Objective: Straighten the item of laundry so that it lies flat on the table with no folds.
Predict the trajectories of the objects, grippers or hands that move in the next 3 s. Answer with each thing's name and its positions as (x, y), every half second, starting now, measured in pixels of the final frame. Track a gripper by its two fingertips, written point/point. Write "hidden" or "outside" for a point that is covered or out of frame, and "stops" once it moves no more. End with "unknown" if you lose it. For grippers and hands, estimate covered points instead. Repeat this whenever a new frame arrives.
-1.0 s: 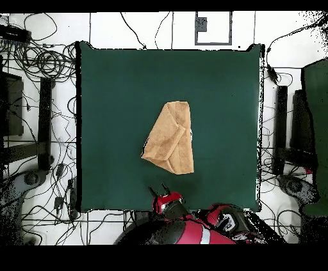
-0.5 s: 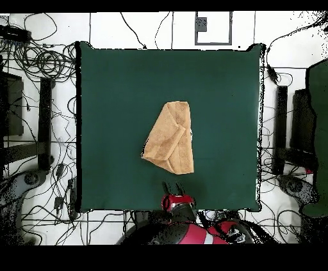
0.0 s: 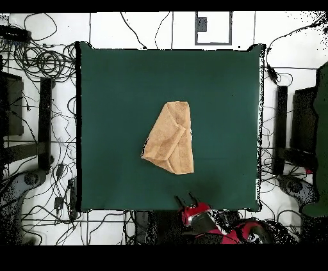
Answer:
gripper: (176, 196)/(185, 193) (215, 182)/(223, 183) (226, 169)/(234, 171) (211, 159)/(218, 162) (199, 169)/(207, 172) (183, 175)/(190, 176) (179, 197)/(187, 199)

